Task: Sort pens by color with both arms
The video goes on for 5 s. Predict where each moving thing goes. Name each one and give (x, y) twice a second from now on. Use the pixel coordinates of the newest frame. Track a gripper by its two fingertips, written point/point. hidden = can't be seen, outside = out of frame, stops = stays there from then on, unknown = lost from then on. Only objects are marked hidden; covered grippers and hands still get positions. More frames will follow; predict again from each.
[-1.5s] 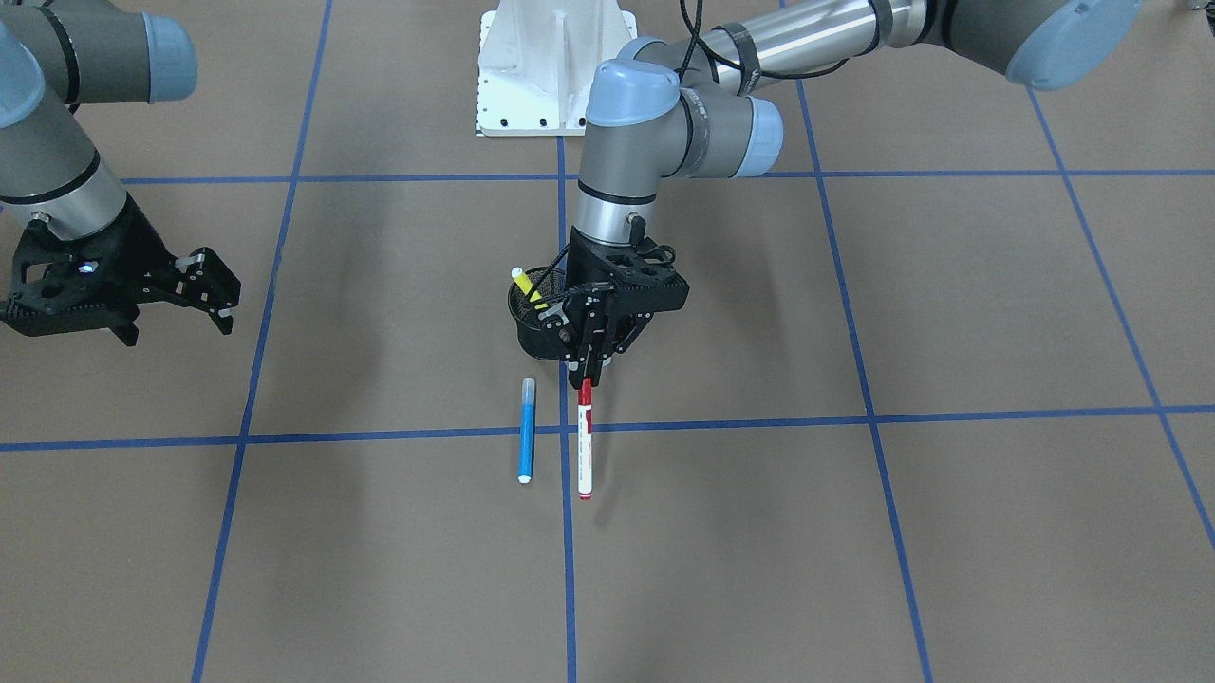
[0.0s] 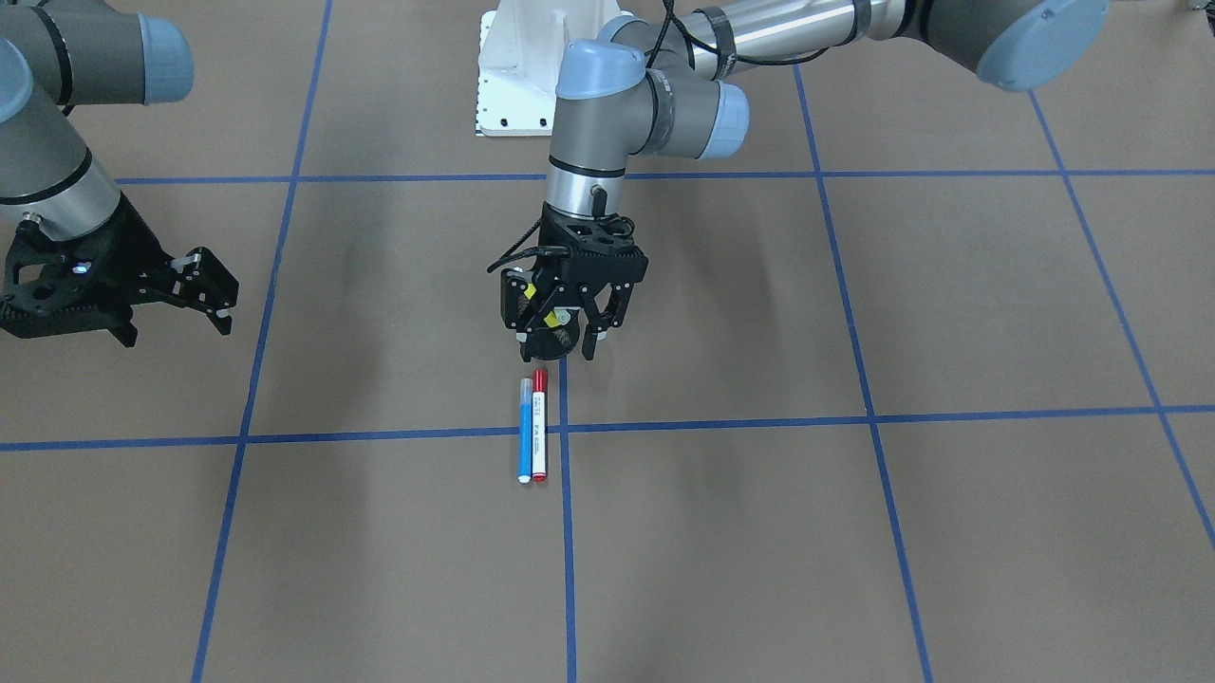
robot's left gripper: (584, 358)/(527, 359) (621, 344)/(558, 345) (722, 314)/(654, 315) (800, 299)/(732, 293) (871, 304)/(802, 294) (917, 309)/(846, 297) stops
robot's right gripper: (225, 330)/(137, 341) (241, 329)/(153, 341) (293, 322)/(205, 334) (393, 299)/(312, 309) (476, 294)/(398, 302) (558, 300)/(481, 305) (610, 316)/(536, 320) (614, 314)/(549, 318) (606, 319)/(549, 323) (598, 322)/(555, 325) (593, 323)/(559, 326)

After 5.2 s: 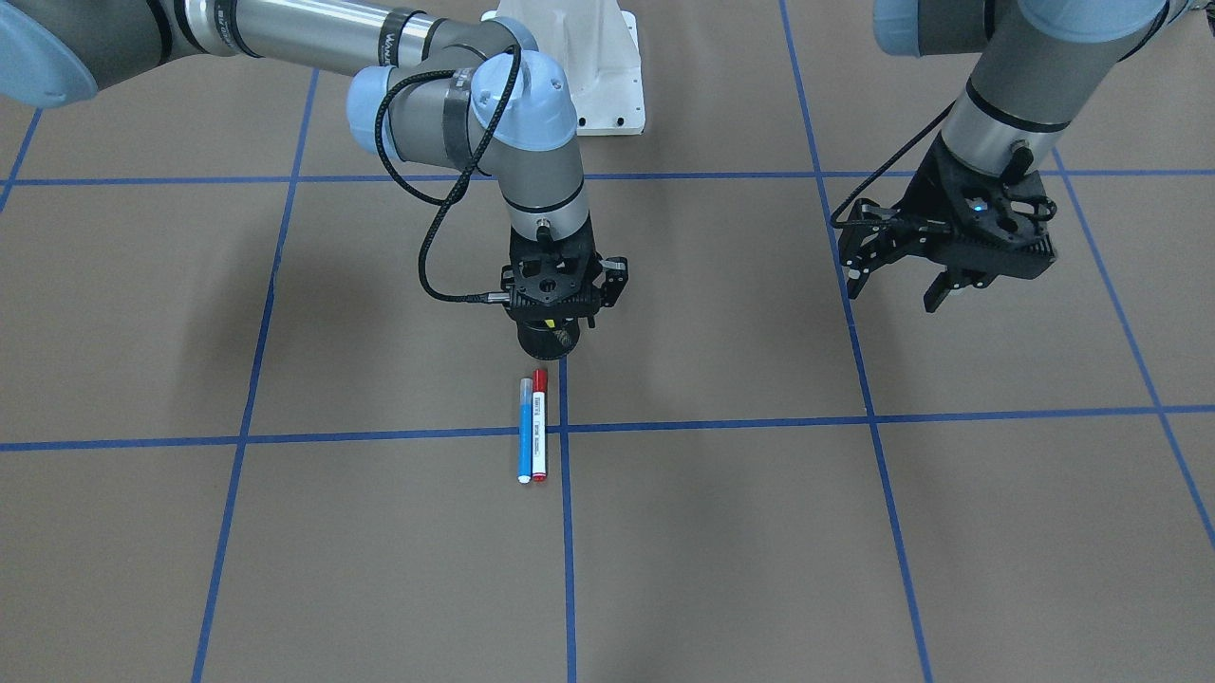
green highlighter: (549, 323) hidden hidden hidden hidden hidden hidden (572, 288) (574, 314) (582, 344) (590, 374)
yellow highlighter: (543, 307) (543, 307) (543, 307) (543, 307) (551, 305) (559, 302) (565, 294) (570, 287) stops
black mesh pen cup: (547, 313) (547, 313) (547, 313) (547, 313) (560, 309) (573, 304) stops
robot's right gripper: (591, 323)/(559, 326) (586, 324)/(563, 326) (580, 323)/(561, 324) (579, 322)/(555, 324) (574, 322)/(558, 323) (569, 314)/(556, 314) (573, 272)/(559, 273) (563, 274)/(548, 276) (561, 314)/(545, 316) (558, 348)/(544, 348) (551, 362)/(541, 361)

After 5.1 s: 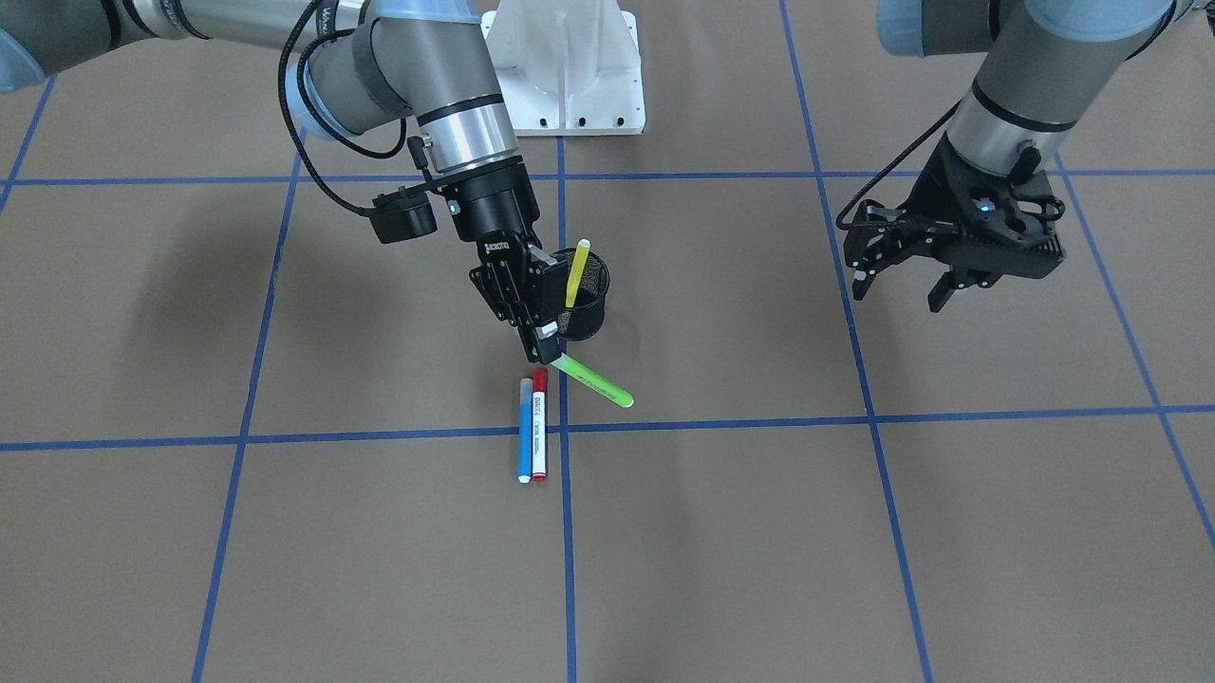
green highlighter: (590, 378) (591, 383) (592, 388) (586, 404) (581, 420) (572, 432) (556, 434) (567, 429) (578, 424) (588, 419) (625, 400)
robot's right gripper: (550, 364)/(541, 362) (552, 363)/(545, 361) (548, 369)/(543, 367) (531, 389)/(528, 387) (524, 398)/(521, 396) (538, 404)/(534, 402) (525, 408)/(520, 405) (524, 408)/(519, 406) (537, 405)/(529, 403) (553, 399)/(523, 393) (562, 397)/(520, 389)

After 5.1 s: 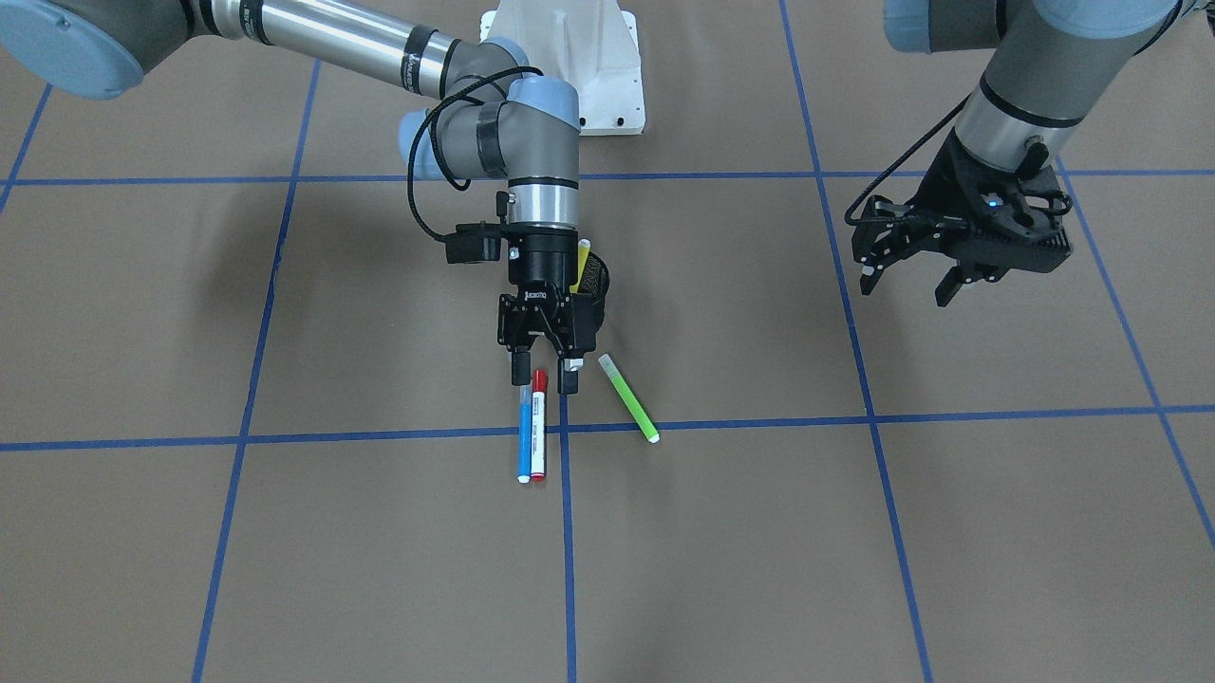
green highlighter: (628, 398) (642, 390) stops
robot's left gripper: (935, 301)/(866, 290) (928, 299)/(858, 290) (896, 292)/(826, 289) (833, 275)/(764, 275) (748, 256)/(682, 260) (671, 233)/(609, 237) (627, 233)/(569, 236) (620, 242)/(567, 246) (608, 241)/(554, 243) (613, 248)/(560, 250) (609, 249)/(562, 251)
robot's right gripper: (564, 398)/(520, 389) (548, 422)/(487, 412) (468, 440)/(398, 434) (365, 421)/(286, 422) (277, 385)/(190, 394) (207, 358)/(114, 376) (172, 349)/(78, 373) stops

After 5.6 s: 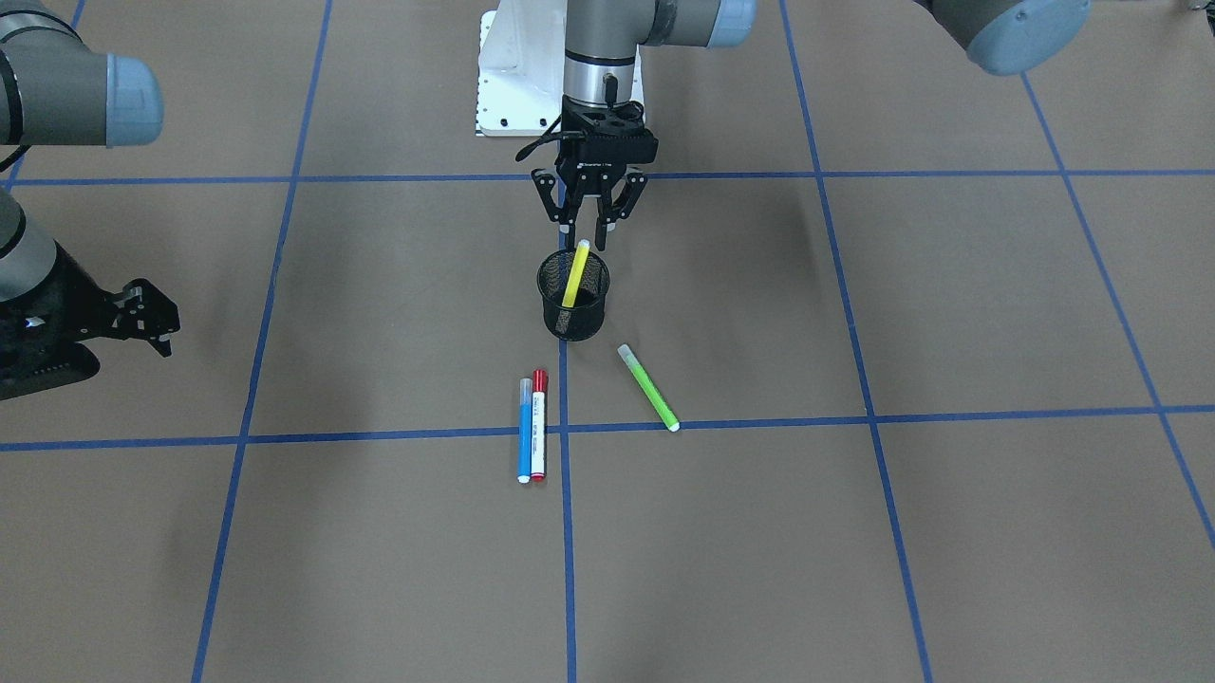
yellow highlighter: (573, 285) (574, 285) (576, 278) (577, 260) (579, 243) (622, 278) (670, 319) (687, 351) (693, 379) (694, 402) (687, 406)
robot's left gripper: (600, 249)/(567, 250) (591, 250)/(575, 251) (587, 248)/(574, 249) (585, 233)/(571, 233) (597, 203)/(583, 202) (630, 211)/(614, 210) (689, 262)/(674, 264) (700, 332)/(685, 334) (713, 359)/(699, 362) (702, 359)/(689, 361) (706, 355)/(679, 359)

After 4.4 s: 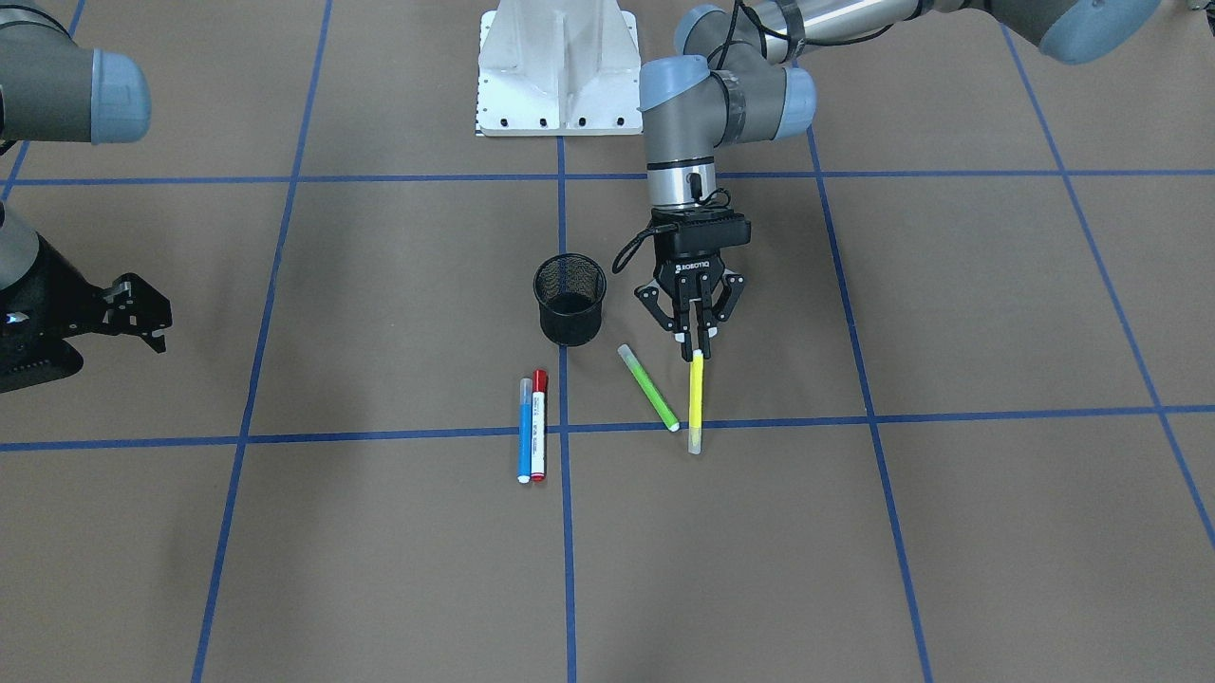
robot's left gripper: (703, 359)/(690, 361) (701, 357)/(686, 360) (719, 337)/(652, 346) (718, 293)/(642, 295) (763, 257)/(681, 259) (858, 254)/(768, 253) (990, 263)/(890, 257) (1163, 303)/(1052, 292) outside/(1168, 317) outside outside
robot's right gripper: (159, 346)/(63, 370) (156, 346)/(60, 370) (151, 347)/(54, 370) (135, 348)/(36, 371) (116, 349)/(13, 370) (61, 354)/outside outside outside outside outside outside

